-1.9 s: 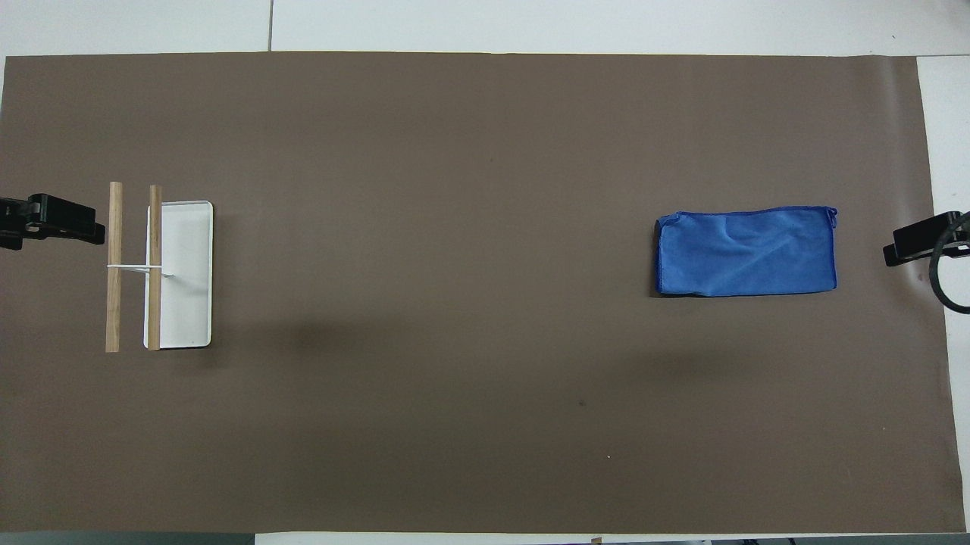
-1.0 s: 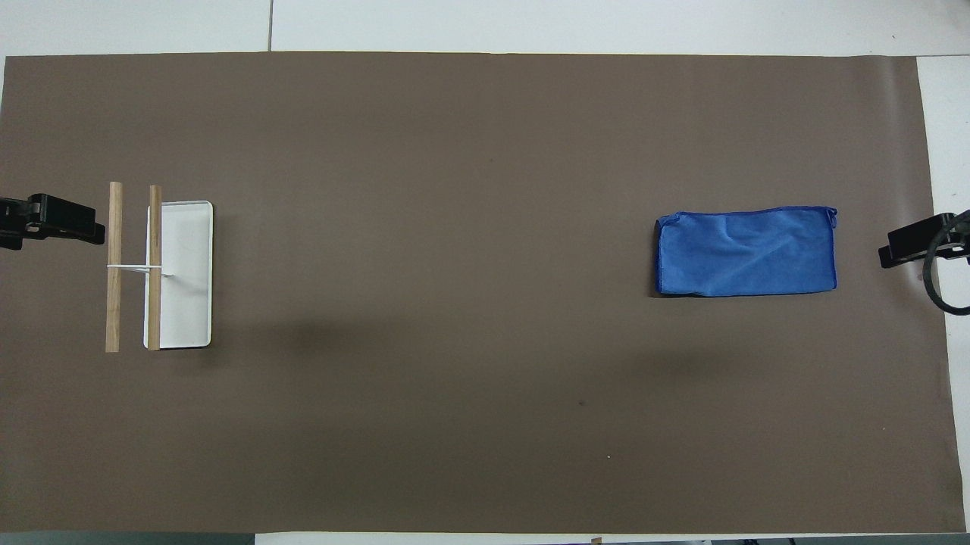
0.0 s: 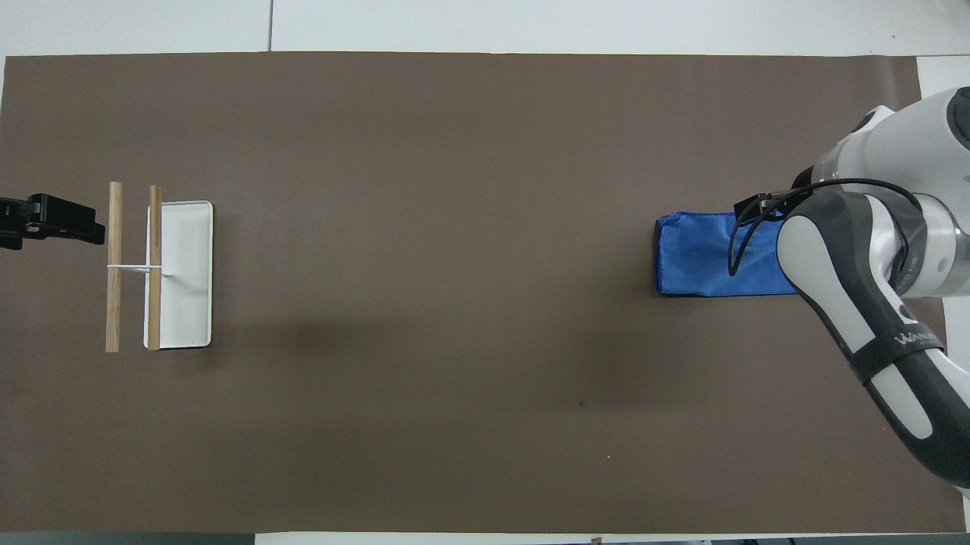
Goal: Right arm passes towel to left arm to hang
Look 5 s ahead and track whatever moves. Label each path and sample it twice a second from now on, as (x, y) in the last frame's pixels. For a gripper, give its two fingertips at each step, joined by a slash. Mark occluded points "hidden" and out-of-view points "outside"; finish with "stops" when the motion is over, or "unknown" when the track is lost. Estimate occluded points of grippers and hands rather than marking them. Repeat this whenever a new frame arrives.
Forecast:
blue towel: (746, 253) (746, 253) (746, 253) (744, 252) (727, 249) (659, 238) (545, 241) (403, 255) (325, 270) (317, 272) (317, 271)
robot's left gripper: (96, 235)/(18, 240) (96, 235)/(18, 240) (96, 235)/(18, 240) (96, 235)/(18, 240) (96, 235)/(18, 240) (96, 235)/(18, 240) (96, 235)/(18, 240) (107, 236)/(29, 240) (228, 214)/(164, 244) (302, 206)/(260, 251) (330, 230)/(312, 249)
robot's right gripper: (799, 215)/(740, 221) (779, 236)/(725, 240) (770, 248)/(721, 252) (756, 253)/(732, 255) (746, 248)/(744, 248) (692, 225)/(689, 225) (565, 223)/(563, 222) (424, 229)/(422, 226) (338, 253)/(337, 250) stops

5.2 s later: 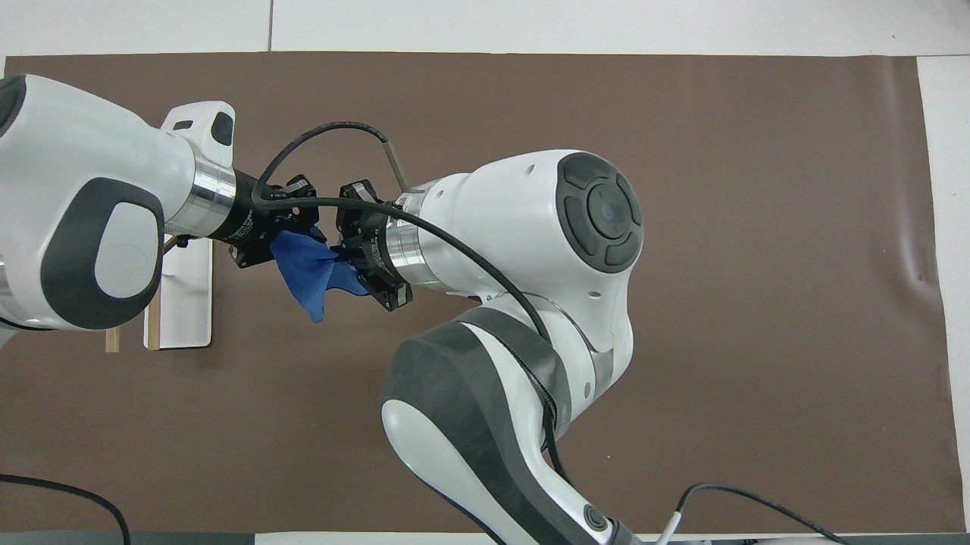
blue towel: (317, 271) (314, 263) (275, 212) (221, 218) (182, 232) (141, 238) (128, 241) (149, 242) (158, 242) stops
robot's left gripper: (321, 237)/(318, 240) (301, 223)/(300, 224) (261, 189)/(260, 190) (185, 185)/(184, 186) (125, 191)/(125, 192) (38, 207)/(38, 208) (14, 238)/(14, 239) (17, 219)/(9, 263) (38, 196)/outside (106, 194)/(39, 221) (111, 202)/(37, 221)
robot's right gripper: (341, 254)/(340, 250) (345, 254)/(342, 246) (496, 245)/(453, 196) (706, 213)/(639, 199) (891, 234)/(809, 223) (962, 274)/(879, 263) outside/(888, 265) (968, 269)/(885, 263) outside/(889, 263) outside/(894, 247) outside/(894, 246)

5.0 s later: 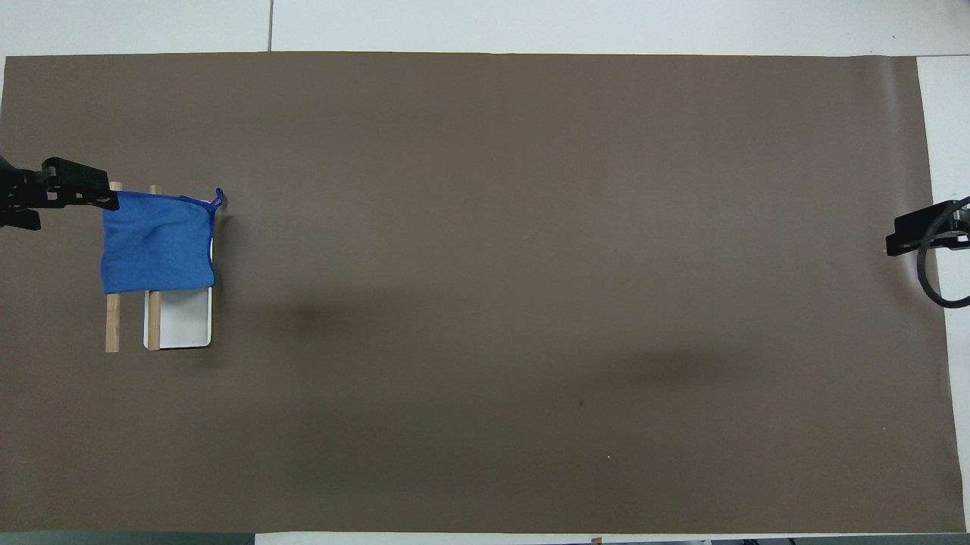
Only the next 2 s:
robot's left gripper: (110, 200)/(36, 219) (113, 221)/(38, 231) (111, 226)/(36, 235) stops

